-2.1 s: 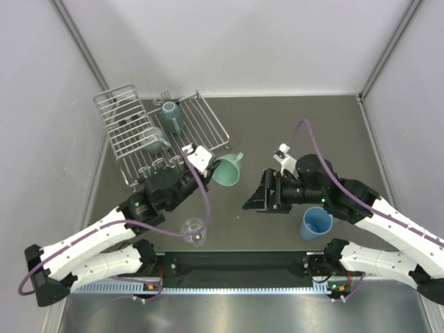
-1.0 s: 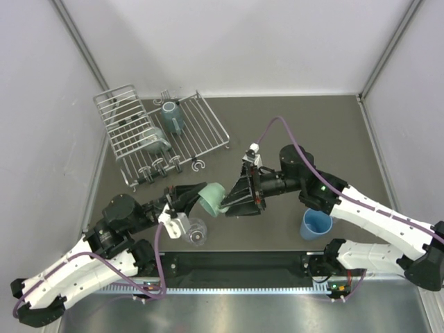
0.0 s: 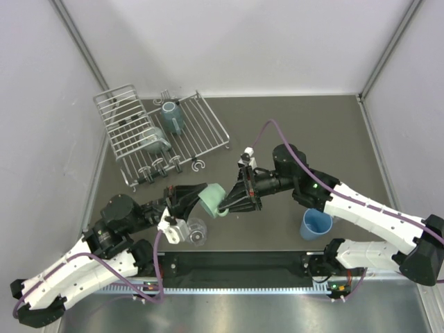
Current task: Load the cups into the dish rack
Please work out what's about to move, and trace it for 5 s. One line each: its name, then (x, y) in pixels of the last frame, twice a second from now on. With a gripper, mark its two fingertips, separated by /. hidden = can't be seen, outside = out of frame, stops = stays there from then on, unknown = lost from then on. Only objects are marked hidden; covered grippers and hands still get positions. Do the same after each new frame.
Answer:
light green mug: (213, 200) (209, 198) (209, 191) (211, 168) (210, 143) (196, 127) hidden hidden hidden hidden hidden
robot's left gripper: (209, 187)/(209, 187) (204, 177)/(209, 189) (192, 172)/(204, 201) (166, 170)/(186, 200) (152, 168)/(174, 178) (143, 175)/(164, 176) (134, 175)/(153, 176) (138, 175)/(158, 177) (139, 175)/(160, 179) stops
robot's right gripper: (219, 209)/(219, 210) (216, 209)/(217, 210) (216, 206)/(217, 207) (217, 181)/(219, 181) (219, 155)/(221, 154) (202, 137)/(204, 136) (195, 130)/(197, 129) (201, 126)/(202, 126) stops

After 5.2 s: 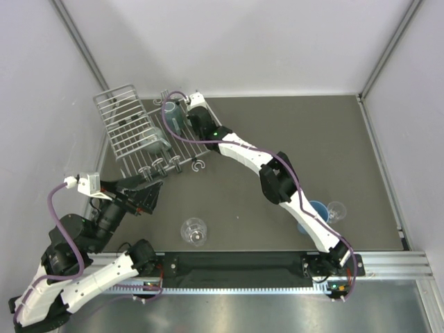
small clear glass: (336, 212) (336, 212) (336, 212) (336, 212) (336, 212) (336, 210) (335, 190) (301, 149) (253, 143) (232, 158) (229, 166)
robot's left gripper: (141, 175)/(161, 180) (141, 175)/(162, 180) (153, 182)/(174, 185) (175, 198)/(196, 198) (189, 208)/(209, 210) (188, 209)/(206, 212) (189, 206)/(208, 210) (201, 185)/(218, 186) (198, 162)/(211, 168) (211, 168)/(223, 179) (215, 170)/(225, 181)
robot's right gripper: (198, 123)/(202, 122) (196, 123)/(202, 120) (209, 103)/(219, 101) (317, 150)/(327, 155) (339, 196)/(346, 204) (332, 203)/(335, 208) (339, 185)/(339, 185) (314, 133)/(314, 134) (251, 154)/(251, 153) (240, 164)/(240, 163) (239, 173)/(239, 173)

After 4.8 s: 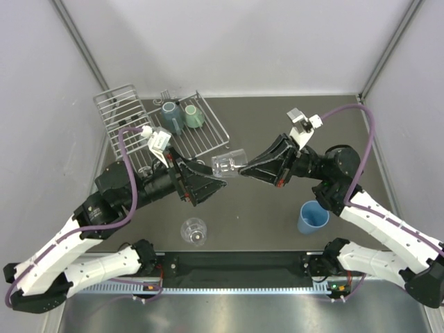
small clear glass: (230, 164) (227, 169) (230, 159) (234, 147) (215, 136) (198, 134) (186, 139) (180, 141) stops
robot's left gripper: (215, 170)/(226, 181) (217, 170)/(226, 180) (222, 169)/(229, 175) (218, 147)/(231, 150) (202, 136)/(216, 134) (189, 133)/(202, 130) (176, 142)/(187, 137) (171, 142)/(181, 137) (173, 145)/(183, 140) (171, 146)/(186, 138) (184, 137)/(201, 129)
robot's right gripper: (239, 169)/(239, 169) (237, 175)/(236, 175) (237, 177)/(234, 166) (260, 151)/(280, 145) (275, 162)/(301, 159) (278, 166)/(304, 162) (281, 170)/(306, 166) stops

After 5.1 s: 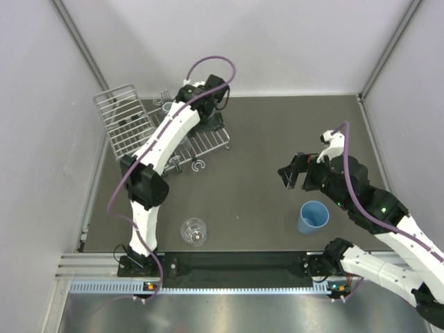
large clear glass: (194, 232) (194, 232) (194, 232) (194, 232) (193, 231) (190, 228) (199, 216) (225, 195) (250, 190) (258, 189) (255, 182)
robot's left gripper: (194, 136)/(212, 130) (189, 170)/(203, 167) (182, 209)/(193, 205) (192, 221)/(201, 219) (197, 222)/(205, 220) (199, 224)/(199, 224) (206, 209)/(206, 209) (230, 193)/(230, 193) (243, 192)/(243, 192) (244, 194)/(244, 194) (240, 181)/(240, 181)
robot's right gripper: (280, 169)/(305, 167) (272, 172)/(296, 171) (267, 179)/(291, 180) (270, 181)/(292, 182) (270, 180)/(293, 181) (271, 182)/(294, 182) (271, 182)/(294, 183) (263, 191)/(283, 186) (270, 206)/(279, 188) (272, 211)/(276, 189) (276, 195)/(276, 175)

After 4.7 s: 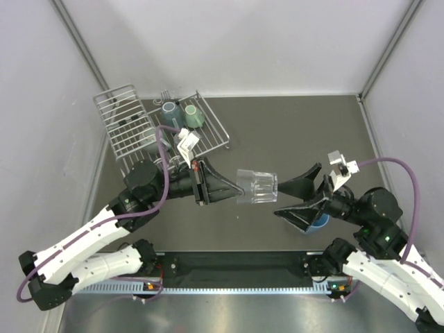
large clear glass: (257, 187) (254, 177) (254, 172) (254, 172) (250, 172) (246, 164) (220, 137) (201, 123) (197, 126) hidden hidden
robot's left gripper: (243, 190)/(243, 190) (240, 178)/(240, 178) (241, 176)/(241, 176) (241, 176)/(241, 176) (240, 175)/(240, 176) (218, 175)/(228, 178) (183, 175)/(201, 175) (157, 174)/(176, 172) (150, 174)/(171, 171) stops
robot's right gripper: (273, 208)/(274, 185) (277, 188)/(276, 170) (276, 179)/(272, 163) (268, 173)/(265, 159) (266, 168)/(263, 159) (258, 160)/(261, 153) (220, 130)/(235, 126) (192, 116)/(208, 109) (188, 126)/(202, 119) (189, 130)/(203, 123) (190, 133)/(204, 126)

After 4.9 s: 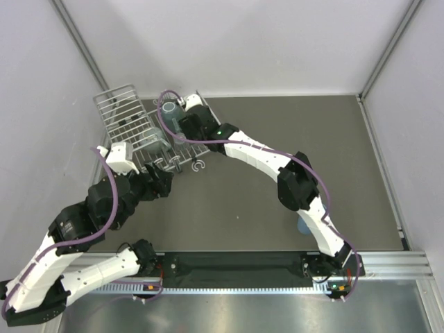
robot's left gripper: (150, 174)/(172, 172) (151, 175)/(173, 174) (152, 175)/(174, 174) (154, 175)/(176, 173) (155, 176)/(178, 173) (160, 179)/(183, 176) (170, 184)/(193, 182) (181, 186)/(204, 186) (203, 196)/(225, 198) (206, 206)/(227, 205) (208, 206)/(229, 205)
robot's right gripper: (190, 134)/(204, 127) (192, 129)/(205, 122) (190, 122)/(203, 116) (190, 117)/(203, 111) (187, 119)/(205, 111) (193, 115)/(214, 108) (225, 123)/(249, 118) (281, 149)/(305, 151) (295, 178)/(316, 183) (302, 203)/(316, 208) (296, 212)/(302, 215)

